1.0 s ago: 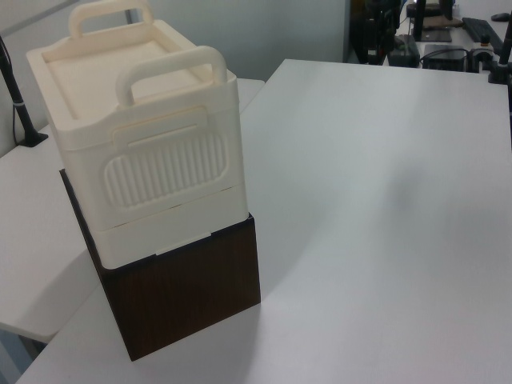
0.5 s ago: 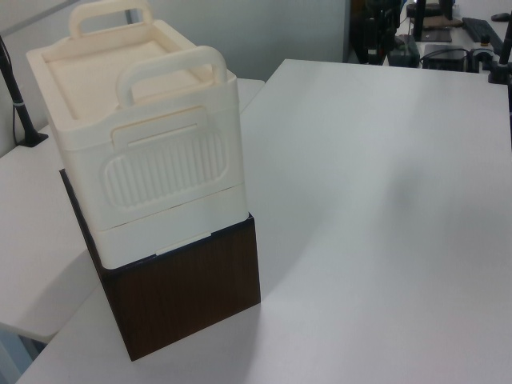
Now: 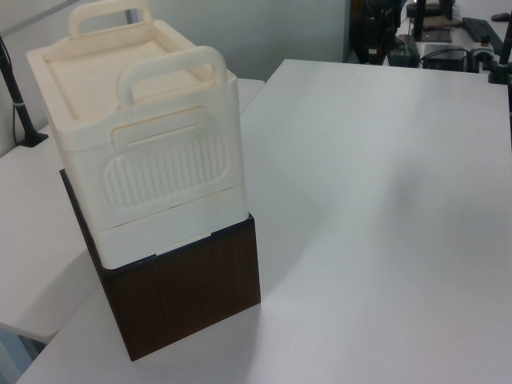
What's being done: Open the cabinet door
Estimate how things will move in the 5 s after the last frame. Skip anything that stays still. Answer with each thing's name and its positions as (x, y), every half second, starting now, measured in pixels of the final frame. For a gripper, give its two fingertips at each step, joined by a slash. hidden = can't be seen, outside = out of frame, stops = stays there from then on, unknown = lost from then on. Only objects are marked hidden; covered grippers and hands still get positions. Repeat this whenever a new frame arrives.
cream plastic cabinet door: hidden hidden hidden hidden hidden hidden hidden hidden hidden (218, 109) (240, 93)
gripper: (390, 50)/(376, 63) (390, 51)/(376, 64) (389, 45)/(375, 58) (369, 55)/(362, 70) (314, 86)/(318, 105) (276, 116)/(287, 141) (236, 126)/(243, 145) (232, 120)/(237, 136) (235, 132)/(236, 137) (262, 120)/(263, 124) (335, 67)/(337, 77)

